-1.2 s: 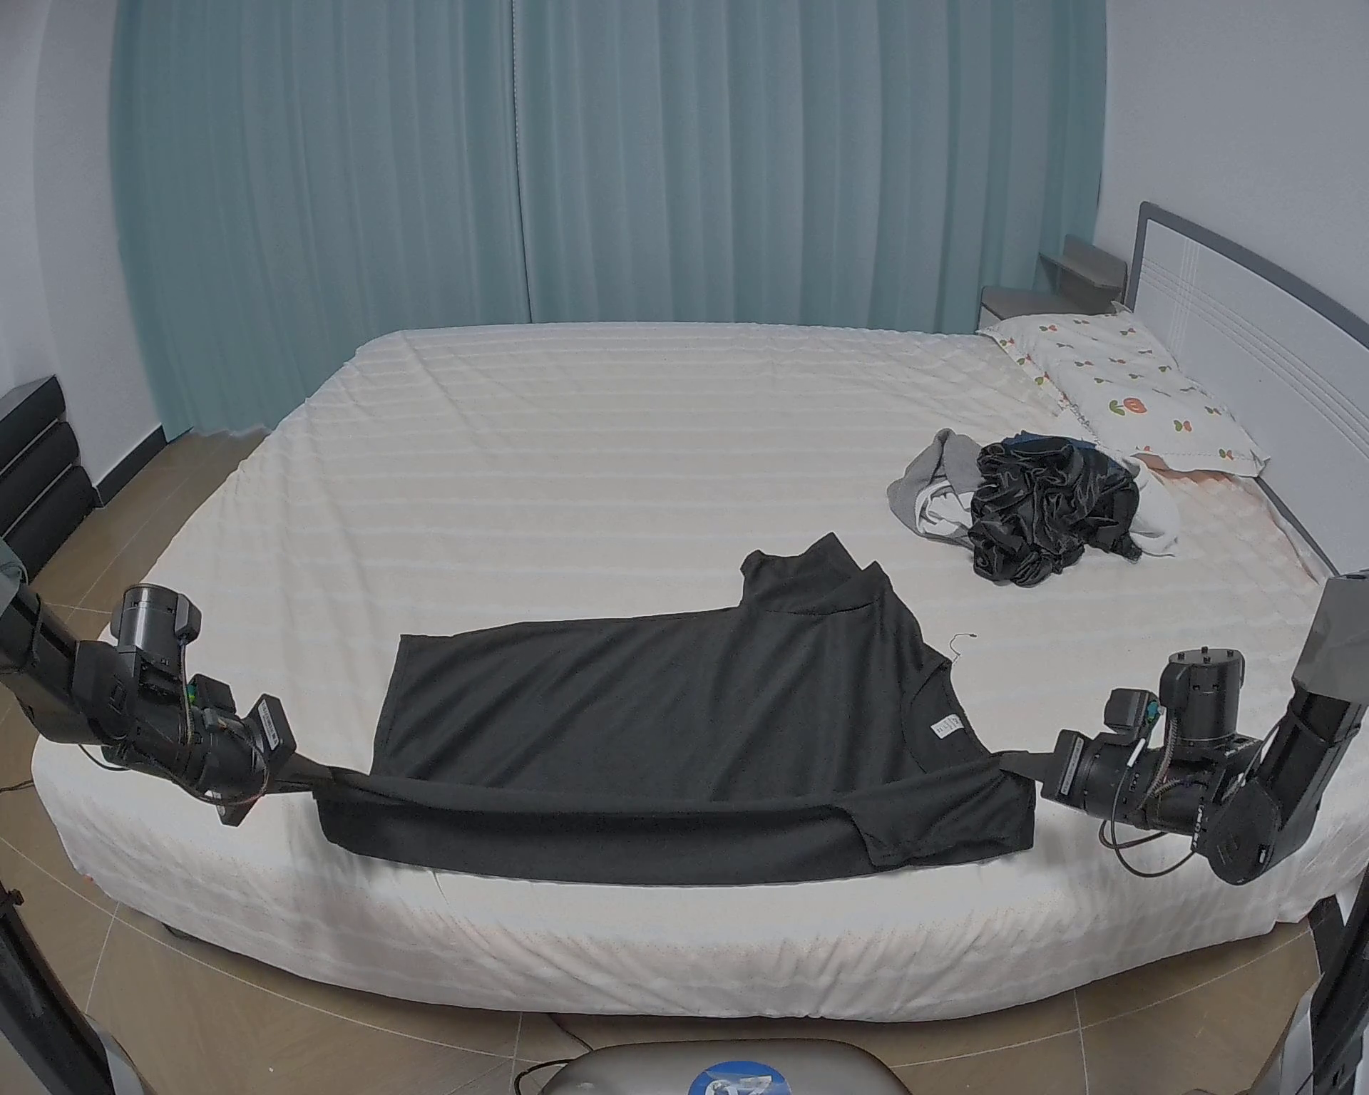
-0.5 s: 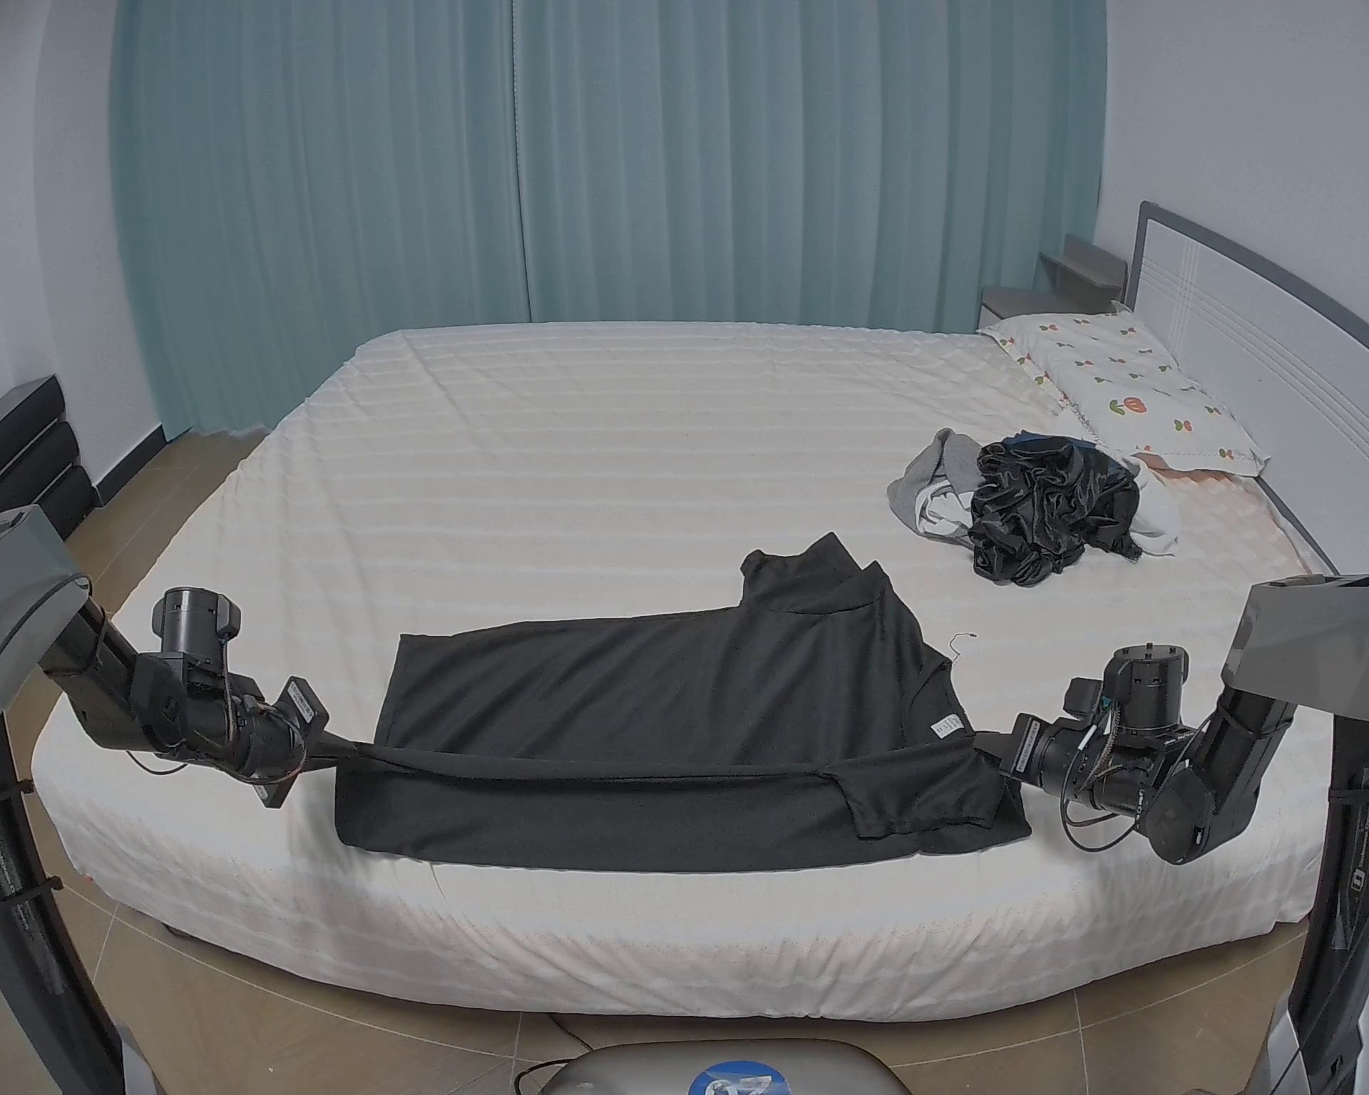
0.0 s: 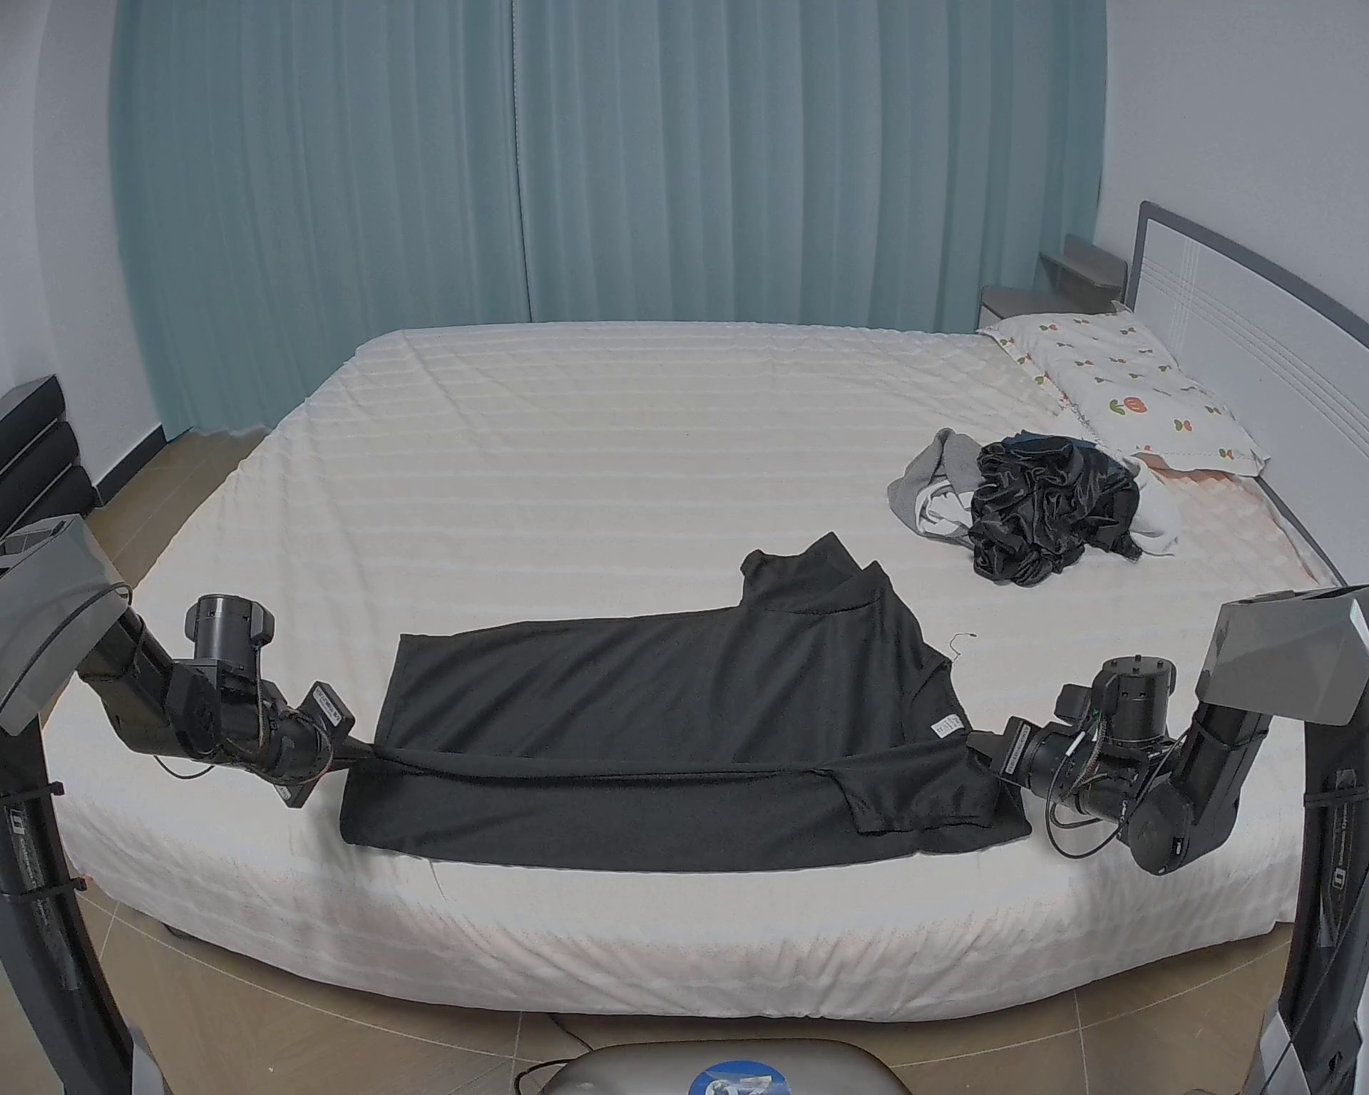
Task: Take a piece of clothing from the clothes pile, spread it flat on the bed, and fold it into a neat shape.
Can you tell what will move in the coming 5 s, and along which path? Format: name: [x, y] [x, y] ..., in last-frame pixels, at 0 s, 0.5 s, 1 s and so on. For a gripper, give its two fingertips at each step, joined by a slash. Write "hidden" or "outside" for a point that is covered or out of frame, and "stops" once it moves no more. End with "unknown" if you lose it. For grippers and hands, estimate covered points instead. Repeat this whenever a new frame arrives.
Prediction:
robot's left gripper: [369, 752]/[371, 748] [374, 763]/[380, 755] [355, 789]/[402, 717] stops
robot's right gripper: [976, 731]/[979, 732] [971, 739]/[974, 740] [983, 719]/[986, 721] [984, 722]/[986, 724] [983, 724]/[985, 726] [981, 732]/[983, 734] [979, 742]/[981, 744] [976, 752]/[978, 754] [1001, 757]/[1003, 759] [997, 749]/[999, 751] [981, 764]/[984, 765]

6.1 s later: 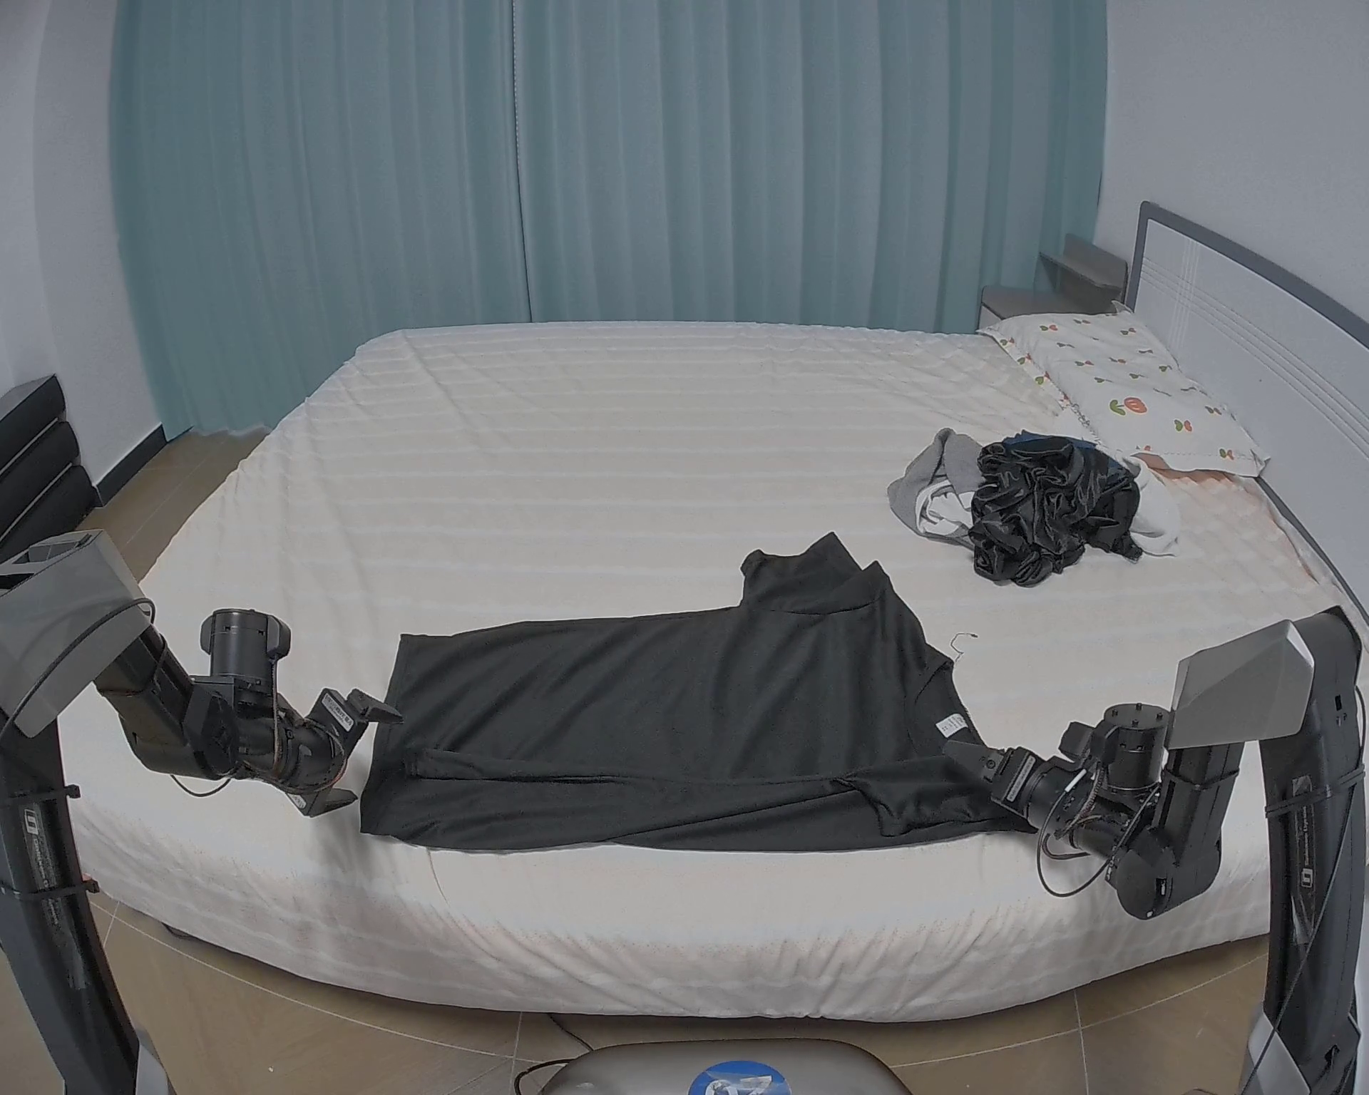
robot's left gripper: [355, 792]/[399, 719] [355, 792]/[399, 718] [355, 788]/[398, 713] [359, 771]/[402, 694] [402, 772]/[453, 701] [416, 742]/[420, 736] [370, 735]/[372, 731] [372, 738]/[374, 734] stops
robot's right gripper: [961, 733]/[1009, 767] [975, 703]/[1018, 744] [988, 696]/[1029, 738] [984, 704]/[1026, 746] [973, 713]/[1017, 753] [969, 721]/[1014, 758] [963, 704]/[1009, 740] [944, 713]/[996, 744] [920, 698]/[975, 718] [910, 717]/[968, 731] [947, 720]/[950, 721]

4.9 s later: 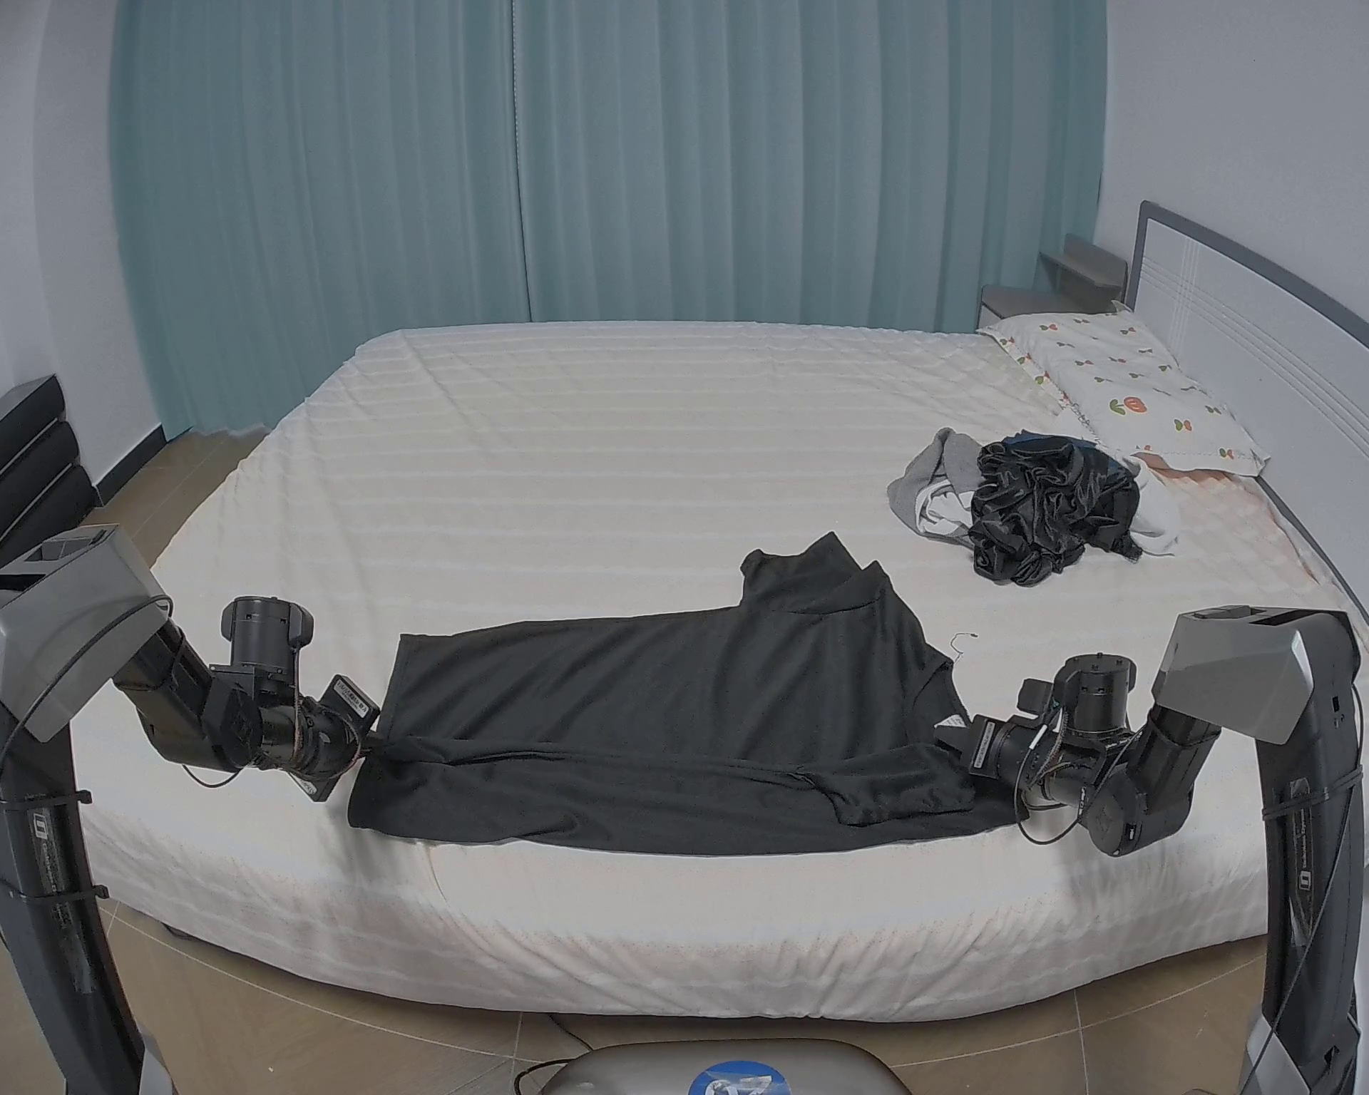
robot's left gripper: [378, 743]/[380, 739] [378, 744]/[381, 740] [378, 744]/[381, 740] [371, 731]/[373, 726] [358, 726]/[361, 722] [349, 760]/[352, 756] [330, 731]/[334, 727] [325, 731]/[328, 728] [353, 732]/[356, 728] [375, 720]/[379, 716] [371, 757]/[406, 711]
robot's right gripper: [945, 721]/[950, 722] [960, 699]/[963, 700] [971, 668]/[974, 669] [974, 666]/[977, 668] [993, 652]/[996, 653] [1018, 657]/[1021, 659] [1029, 659]/[1031, 661] [1043, 654]/[1045, 656] [1011, 640]/[1014, 641] [985, 668]/[988, 669] [969, 651]/[1010, 676]

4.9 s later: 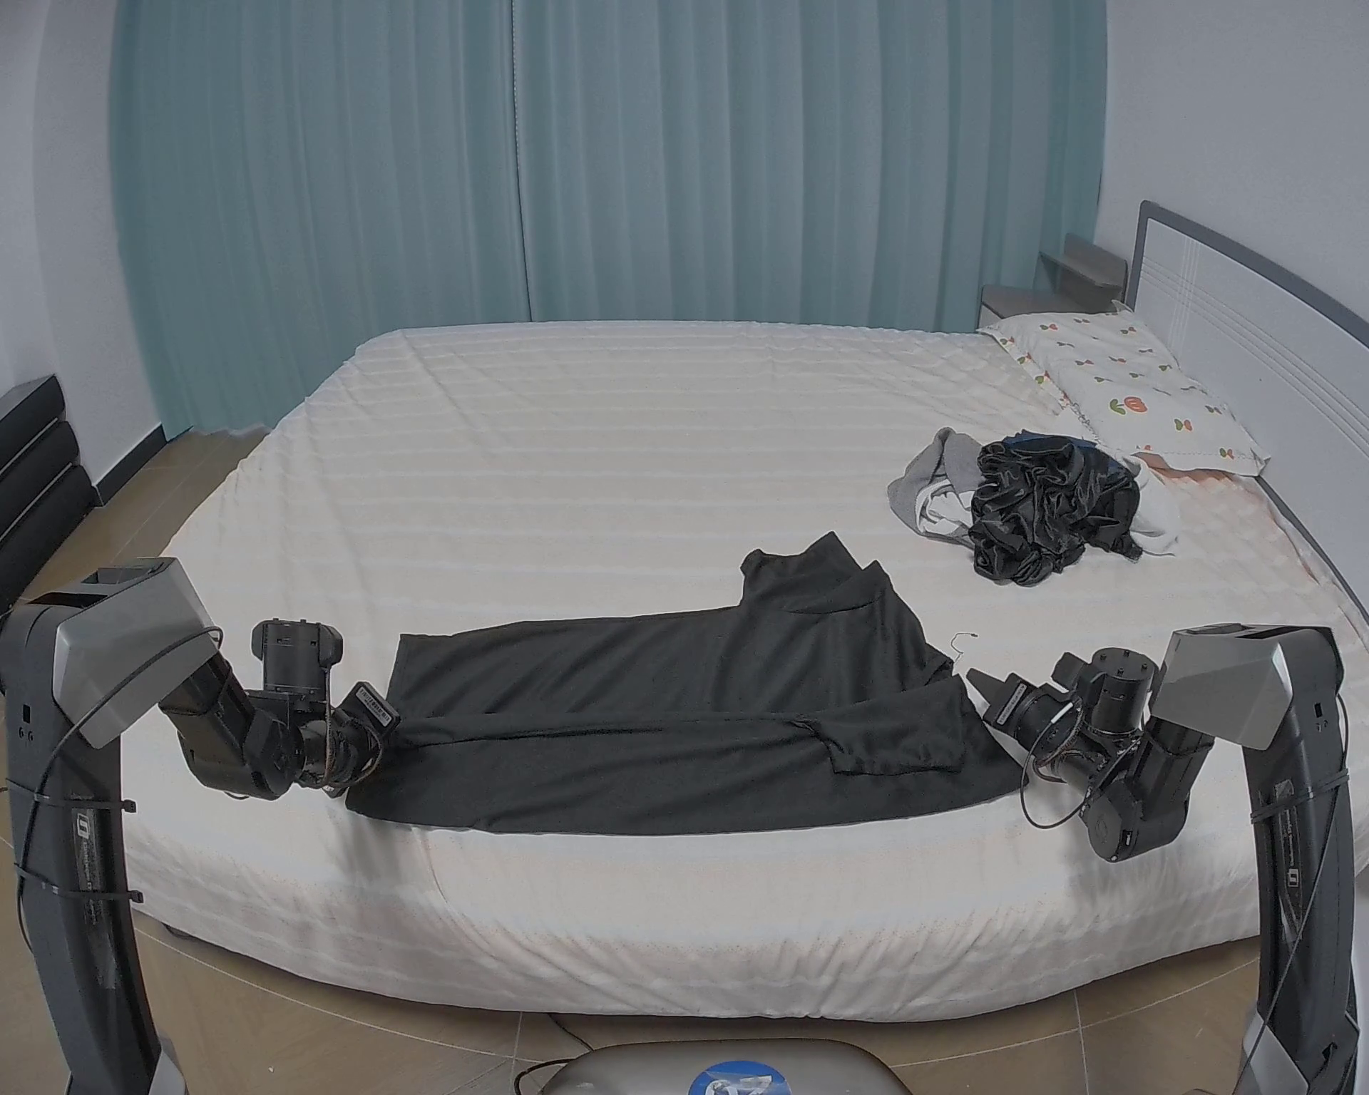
robot's left gripper: [380, 743]/[395, 724] [345, 746]/[383, 670] [327, 753]/[356, 665] [368, 857]/[410, 775] [384, 839]/[433, 765] [389, 822]/[421, 778] [396, 808]/[399, 804] [394, 812]/[396, 808] [392, 811]/[395, 807] [382, 812]/[385, 808] [364, 812]/[367, 808]
robot's right gripper: [973, 659]/[997, 673] [982, 624]/[1027, 663] [958, 682]/[1005, 735] [931, 724]/[974, 786] [936, 732]/[977, 793] [932, 746]/[973, 806] [925, 759]/[969, 818] [908, 749]/[953, 808] [925, 745]/[936, 758] [944, 771]/[947, 775] [963, 789]/[966, 793]

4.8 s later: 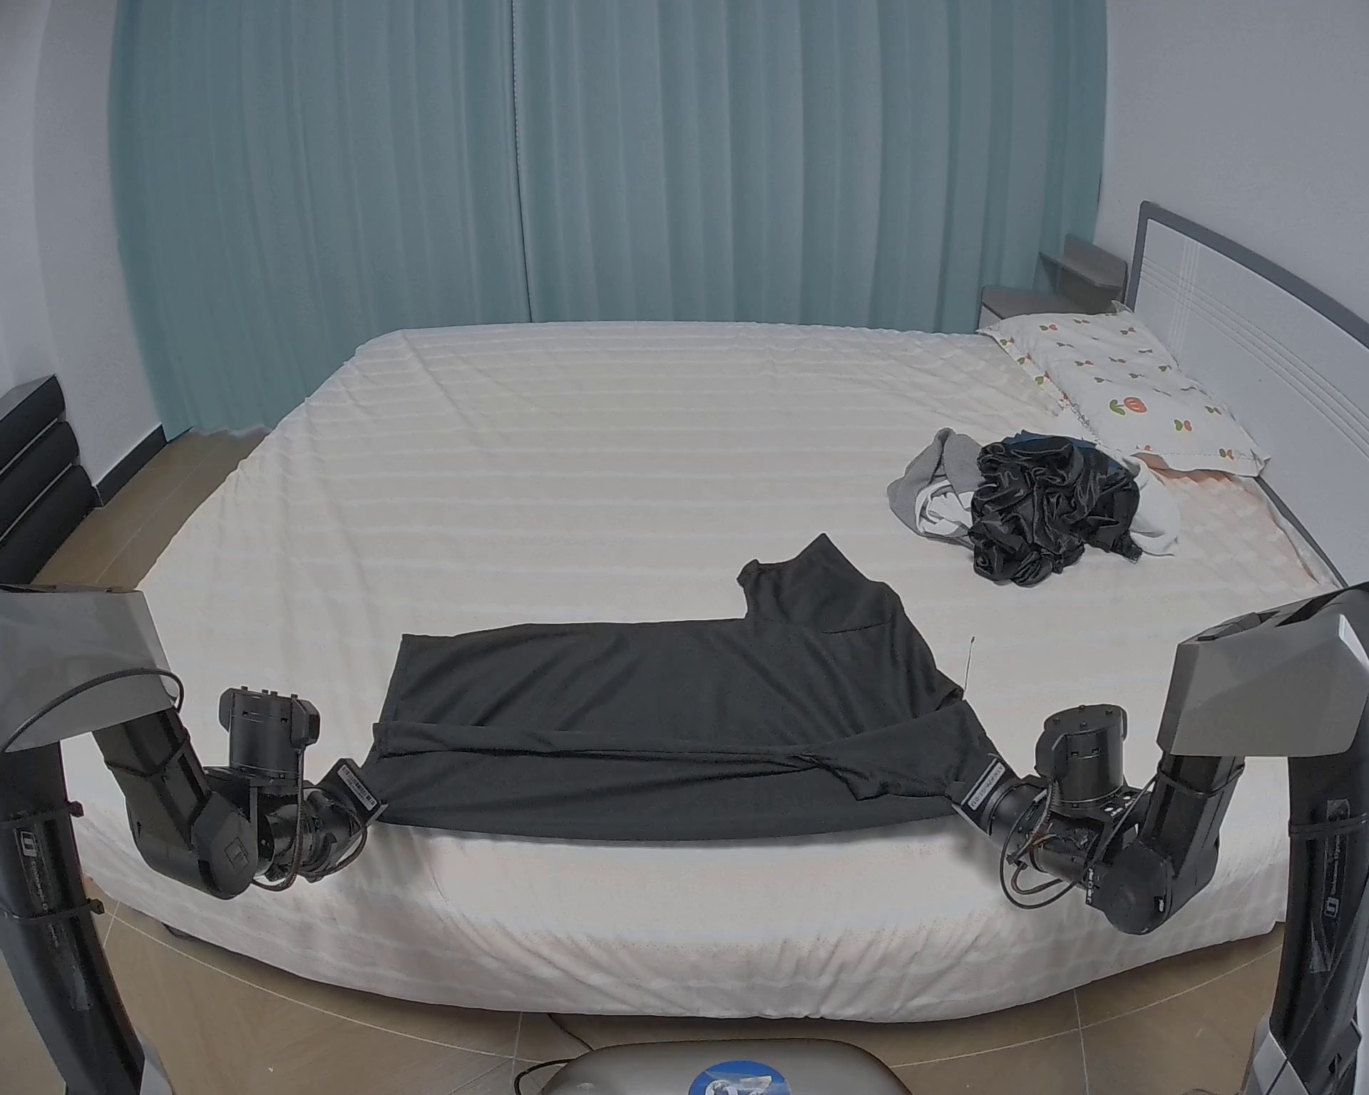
black T-shirt: [695, 721] [693, 742] [696, 751] [697, 755] [697, 755] [697, 770] [705, 783] [720, 784] [728, 789] stops
robot's left gripper: [370, 812]/[373, 809] [360, 834]/[364, 831] [337, 872]/[389, 828] [302, 843]/[365, 784] [319, 815]/[361, 737] [323, 807]/[354, 722] [321, 805]/[351, 720] [331, 812]/[363, 727] [412, 806]/[464, 729] [437, 820]/[499, 755] [392, 784]/[443, 713]
robot's right gripper: [957, 781]/[960, 784] [964, 814]/[968, 817] [942, 812]/[995, 846] [1006, 735]/[1062, 787] [1033, 706]/[1075, 771] [1017, 725]/[1060, 788] [1013, 731]/[1057, 793] stops

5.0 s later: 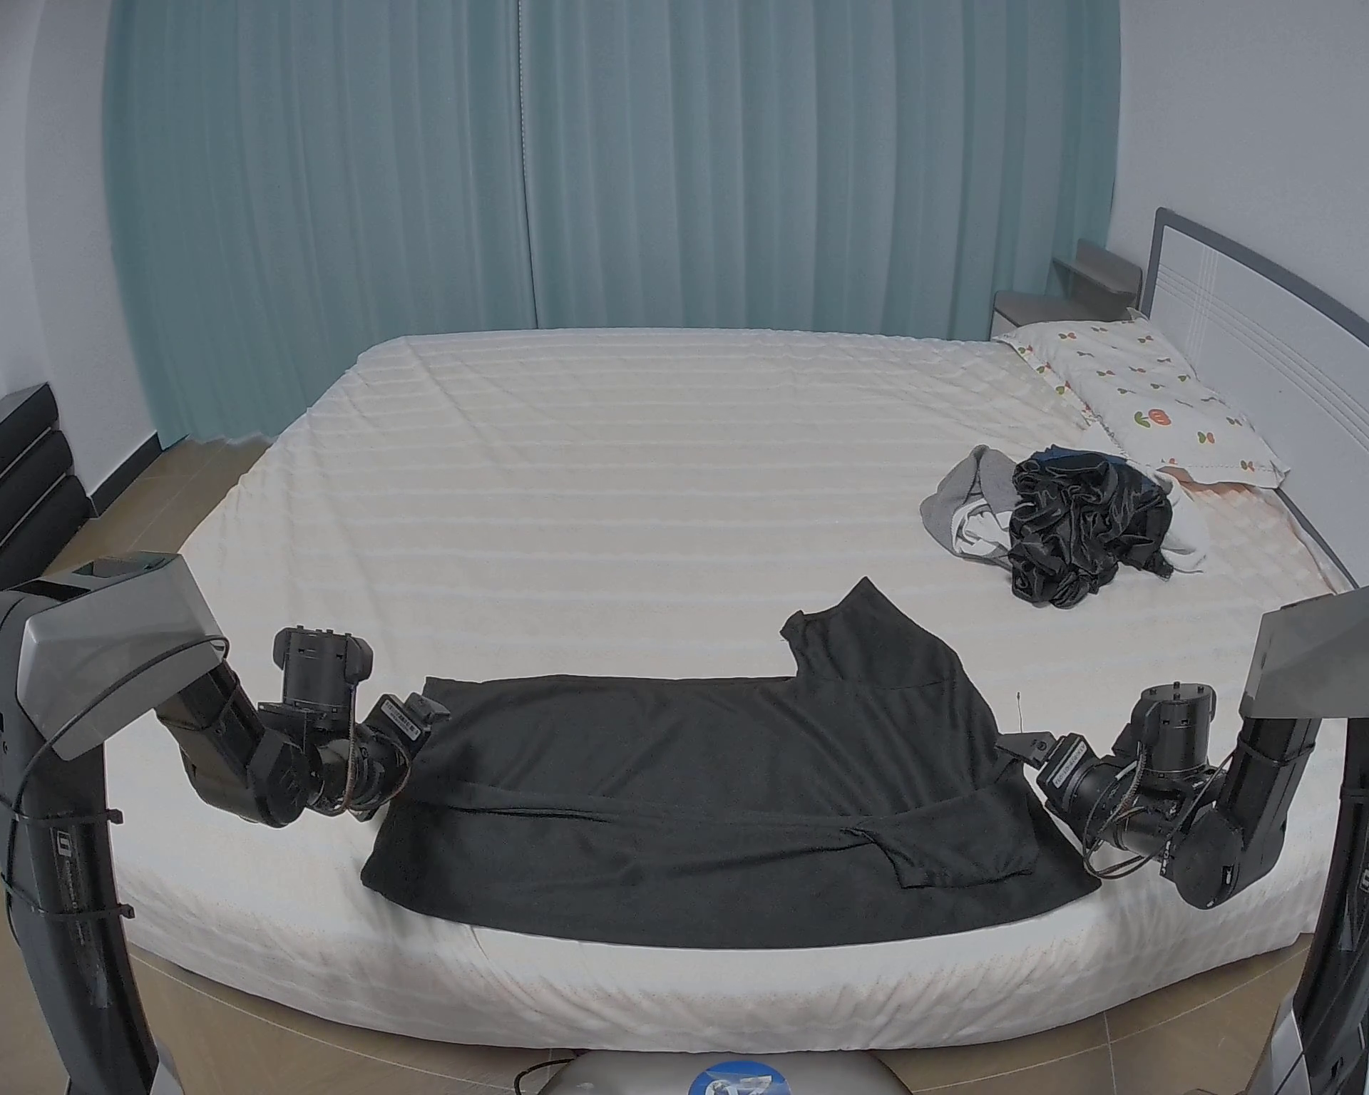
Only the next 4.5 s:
black T-shirt: [736, 793] [736, 793] [736, 793] [736, 793] [730, 795] [699, 805] [687, 826] stops
robot's left gripper: [389, 783]/[440, 711] [379, 768]/[415, 686] [372, 775]/[407, 692] [374, 777]/[411, 695] [389, 778]/[428, 697] [381, 766]/[419, 684] [359, 747]/[396, 666] [340, 691]/[396, 640] [376, 695]/[434, 659] [368, 708]/[428, 673]
robot's right gripper: [1004, 736]/[1050, 795] [998, 729]/[1052, 776] [960, 758]/[1021, 774] [979, 730]/[1034, 757] [986, 722]/[1036, 759] [986, 721]/[1036, 759] [984, 723]/[1034, 759] [976, 737]/[1027, 772] [966, 750]/[1018, 784] [965, 752]/[1017, 785]

